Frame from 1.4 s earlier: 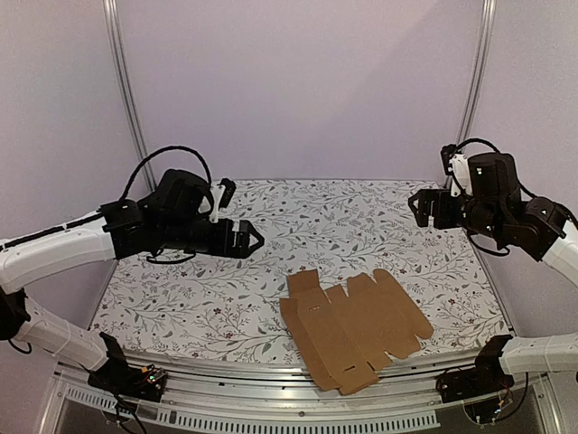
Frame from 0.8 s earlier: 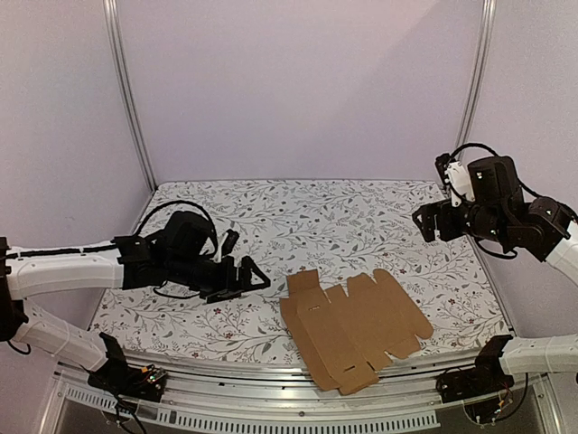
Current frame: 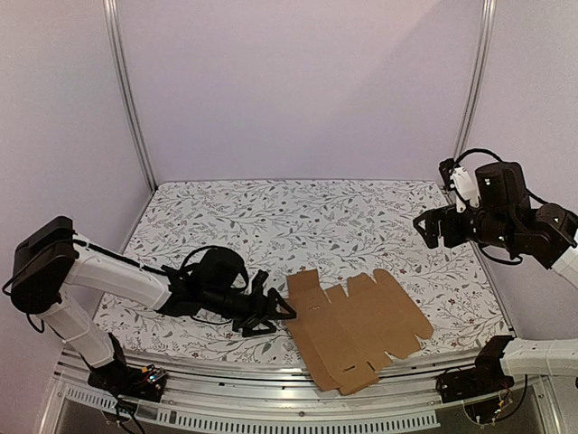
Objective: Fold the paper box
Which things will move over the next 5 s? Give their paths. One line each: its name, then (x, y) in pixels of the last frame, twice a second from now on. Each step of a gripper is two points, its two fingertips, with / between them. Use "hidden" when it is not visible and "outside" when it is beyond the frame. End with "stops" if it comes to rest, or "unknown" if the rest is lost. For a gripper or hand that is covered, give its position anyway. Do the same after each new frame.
brown cardboard box blank: (352, 327) (355, 323) (357, 318) (356, 312) (335, 299) (317, 295) (303, 291) (309, 293) (309, 296) (311, 291) (317, 259)
robot's left gripper: (276, 329)/(295, 315) (286, 334)/(298, 326) (299, 327)/(299, 327) (304, 293)/(304, 293) (274, 276)/(274, 276) (254, 256)/(255, 256) (253, 257)/(253, 257) (257, 259)/(257, 259) (256, 263)/(257, 264) (223, 233)/(252, 255) (203, 250)/(233, 256)
robot's right gripper: (415, 222)/(449, 212) (417, 224)/(451, 215) (417, 225)/(451, 216) (397, 222)/(426, 207) (364, 233)/(374, 192) (318, 246)/(318, 215) (291, 240)/(293, 219) (276, 244)/(278, 226) (274, 235)/(274, 235) (292, 225)/(292, 225) (335, 189)/(335, 189)

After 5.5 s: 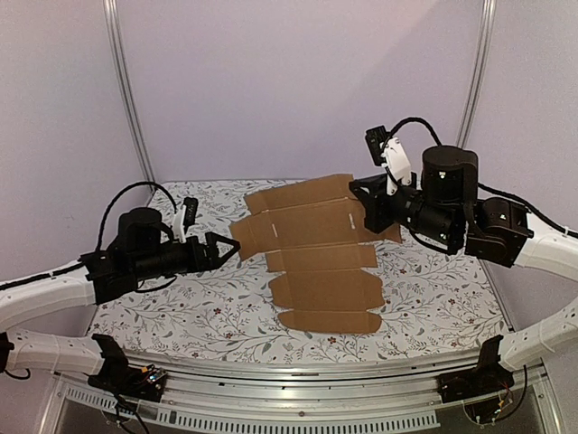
brown cardboard box blank: (318, 251) (313, 253) (311, 254) (297, 259) (301, 277) (299, 288) (296, 290) (295, 289) (295, 289) (291, 289) (293, 298)
robot's left gripper: (217, 250)/(238, 245) (227, 240)/(236, 237) (229, 239)/(229, 239) (227, 245)/(227, 245) (237, 252)/(237, 252) (235, 259)/(236, 259) (234, 256)/(234, 256) (233, 256)/(234, 256) (233, 256)/(233, 256) (228, 252)/(234, 255) (214, 252)/(232, 257)
robot's right gripper: (352, 185)/(352, 185) (351, 181)/(351, 181) (348, 182)/(349, 181) (346, 198)/(369, 179) (327, 221)/(342, 185) (320, 237)/(327, 210) (316, 242)/(322, 221) (313, 242)/(316, 227) (311, 244)/(312, 236) (310, 240)/(310, 240) (313, 250)/(313, 249)

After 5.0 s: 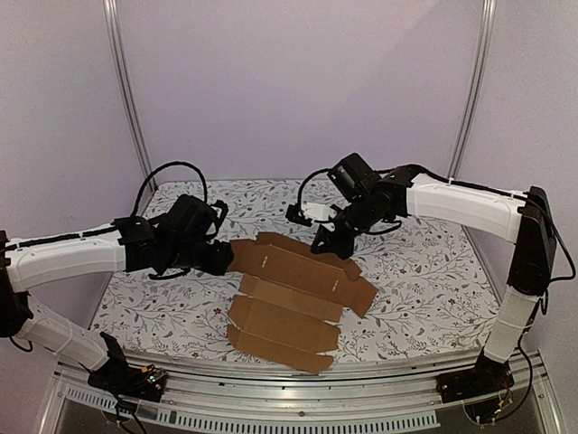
brown cardboard box blank: (294, 299) (294, 306) (295, 301) (291, 301) (289, 296) (285, 292) (284, 287) (285, 285) (282, 285) (280, 283) (278, 281)
robot's left gripper: (214, 252)/(232, 257) (218, 253)/(235, 256) (228, 226)/(232, 227) (248, 226)/(248, 226) (260, 237)/(260, 237) (269, 239)/(269, 239) (267, 240)/(267, 240) (243, 250)/(243, 250) (233, 251)/(233, 251) (228, 247)/(228, 247) (229, 254)/(229, 254)
robot's right gripper: (313, 251)/(313, 251) (310, 258)/(310, 257) (311, 253)/(312, 253) (308, 254)/(308, 254) (307, 249)/(307, 249) (304, 246)/(304, 246) (305, 241)/(306, 241) (308, 239)/(308, 238) (305, 243)/(305, 243) stops

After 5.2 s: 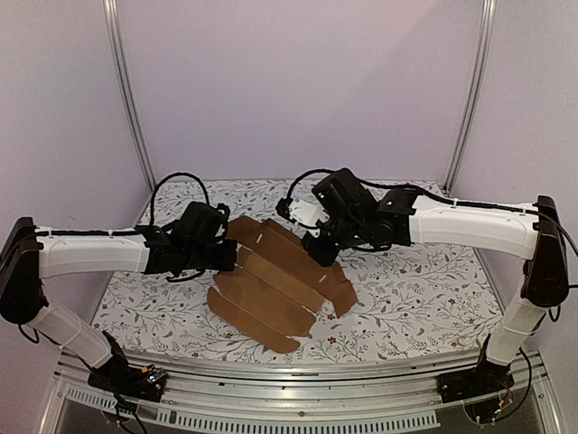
brown cardboard box blank: (277, 280) (276, 280) (280, 279) (283, 281) (291, 296) (300, 311) (303, 320) (305, 321) (306, 323) stops
robot's left gripper: (232, 253)/(232, 253) (245, 255)/(245, 255) (252, 263)/(252, 263) (249, 258)/(249, 258) (236, 247)/(236, 247) (222, 268)/(222, 268) (231, 289)/(238, 290) (236, 291)/(244, 293) (236, 289)/(238, 289) (237, 290)/(237, 290) (243, 293)/(243, 293)
robot's right gripper: (303, 244)/(303, 244) (303, 243)/(303, 242) (304, 242)/(304, 242) (306, 241)/(306, 241) (306, 251)/(306, 250) (304, 263)/(305, 262) (304, 273)/(304, 273) (306, 276)/(306, 276) (306, 276)/(306, 276) (303, 278)/(303, 278) (300, 279)/(300, 279)

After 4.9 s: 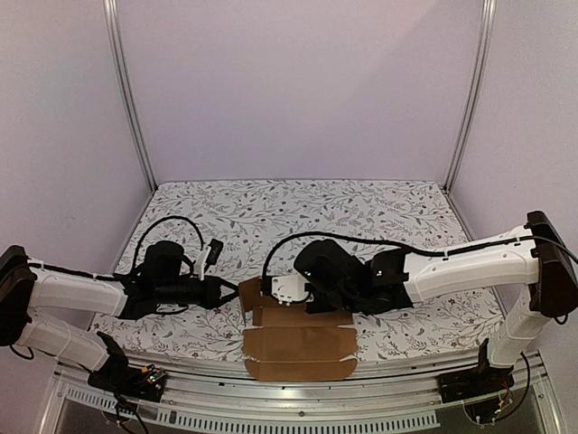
brown cardboard box blank: (302, 325) (301, 326) (299, 328) (298, 324) (297, 317) (296, 312) (296, 310) (296, 310) (296, 311) (298, 317) (299, 319)
robot's left gripper: (241, 291)/(241, 291) (245, 295)/(245, 295) (245, 295)/(245, 295) (244, 294)/(244, 294) (240, 297)/(240, 297) (236, 295)/(236, 295) (222, 278)/(222, 278) (239, 277)/(239, 277) (243, 282)/(243, 282) (244, 292)/(246, 292) (244, 294)/(248, 295)

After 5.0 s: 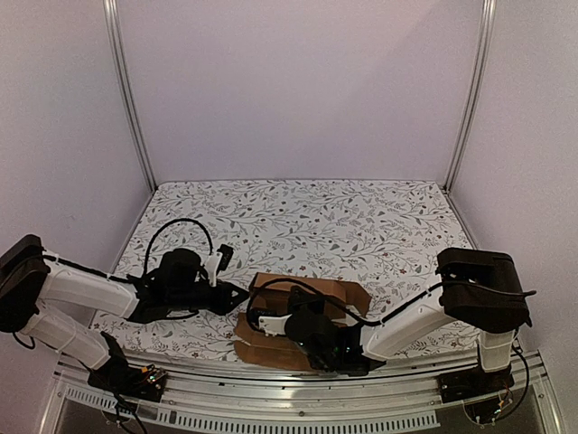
brown cardboard box blank: (299, 319) (299, 319) (299, 319) (299, 319) (300, 319) (300, 320) (301, 321) (301, 319) (305, 318) (310, 324) (312, 326)
robot's left gripper: (244, 294)/(248, 295) (248, 297)/(251, 299) (253, 298)/(257, 300) (256, 297)/(263, 301) (257, 294)/(266, 299) (261, 293)/(266, 294) (264, 290)/(265, 290) (269, 284)/(270, 284) (273, 279)/(274, 280) (284, 285)/(285, 286) (289, 285)/(290, 286)
robot's right gripper: (294, 288)/(294, 288) (295, 288)/(295, 288) (295, 288)/(295, 288) (296, 289)/(296, 289) (296, 289)/(296, 289) (298, 289)/(298, 289) (297, 290)/(297, 288) (290, 297)/(299, 272) (304, 267)/(316, 249) (305, 257)/(305, 257) (299, 266)/(300, 266)

